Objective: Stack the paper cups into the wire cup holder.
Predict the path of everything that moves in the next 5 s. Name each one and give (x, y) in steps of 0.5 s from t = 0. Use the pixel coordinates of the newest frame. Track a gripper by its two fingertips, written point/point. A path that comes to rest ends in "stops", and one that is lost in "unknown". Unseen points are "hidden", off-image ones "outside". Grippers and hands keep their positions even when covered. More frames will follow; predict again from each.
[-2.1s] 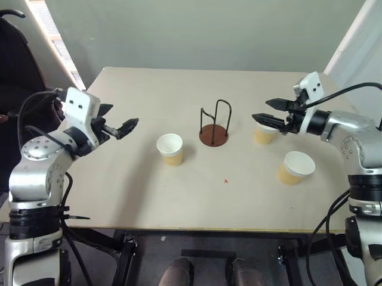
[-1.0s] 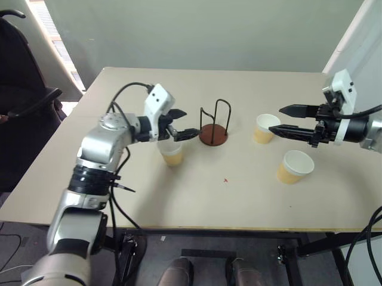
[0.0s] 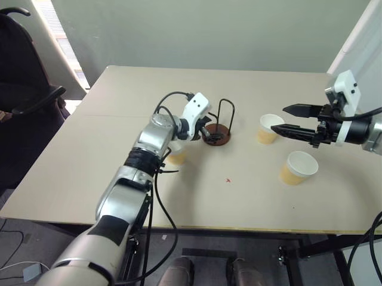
wire cup holder with wooden base: (215, 126) (218, 125) (220, 128) (222, 139) (230, 156) (239, 172) (235, 172) stops
yellow and white paper cup: (269, 129) (269, 129) (269, 129) (269, 129) (269, 129) (269, 129) (269, 129) (269, 129) (268, 128) (272, 118) (261, 117)
left gripper: (212, 120)/(224, 136) (221, 118)/(230, 128) (224, 122)/(226, 124) (221, 133)/(223, 137) (226, 151)/(227, 158) (232, 170)/(230, 180) (221, 150)/(220, 175) (196, 128)/(200, 152) (193, 123)/(199, 148) (191, 126)/(196, 152) (193, 130)/(195, 156)
right gripper: (283, 109)/(270, 127) (282, 110)/(270, 128) (283, 112)/(271, 130) (285, 115)/(274, 133) (286, 118)/(276, 139) (287, 122)/(278, 145) (281, 108)/(269, 132) (266, 107)/(259, 132) (263, 122)/(260, 142) (272, 119)/(267, 131) (265, 121)/(260, 131)

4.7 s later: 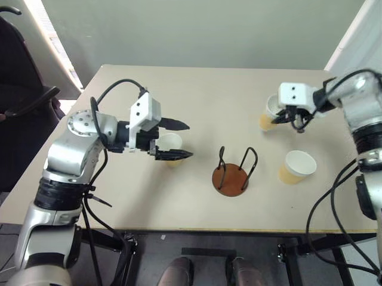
yellow and white paper cup: (275, 112) (251, 120) (244, 144) (238, 161) (235, 167) (235, 167) (235, 167) (235, 167) (235, 167) (238, 168) (240, 169)
yellow and white paper cup: (171, 149) (171, 149) (171, 149) (171, 149) (171, 149) (171, 149) (174, 147) (188, 135) (214, 124) (238, 135) (244, 149)
left gripper: (190, 127)/(193, 154) (195, 131)/(196, 157) (196, 129)/(197, 156) (191, 126)/(193, 154) (177, 133)/(178, 160) (171, 140)/(171, 164) (176, 147)/(177, 160) (188, 139)/(192, 147) (211, 126)/(216, 138) (233, 136)/(237, 149) (240, 149)/(242, 162)
right gripper: (276, 114)/(271, 122) (258, 126)/(252, 137) (250, 150)/(248, 158) (246, 114)/(244, 132) (247, 102)/(245, 120) (249, 103)/(246, 119) (251, 105)/(247, 122) (255, 116)/(252, 134) (266, 131)/(265, 149) (281, 131)/(279, 152) (286, 128)/(284, 150)

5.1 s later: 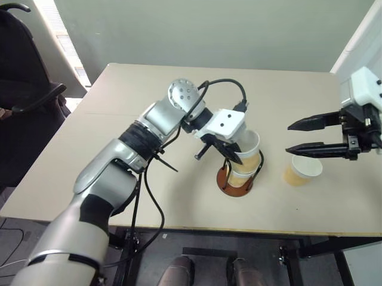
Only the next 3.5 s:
yellow and white paper cup: (245, 151) (243, 164) (243, 164) (243, 164) (242, 164) stops
yellow and white paper cup: (297, 167) (297, 167) (297, 167) (297, 167) (295, 156) (270, 120) (249, 146) (242, 160)
left gripper: (241, 151)/(243, 164) (267, 135)/(248, 166) (224, 112)/(218, 142) (210, 123)/(205, 152) stops
right gripper: (287, 128)/(285, 150) (289, 130)/(286, 150) (301, 158)/(297, 184) (299, 163)/(295, 186) (295, 159)/(291, 167) (276, 126)/(270, 137) (253, 148)/(253, 159) (234, 141)/(244, 160)

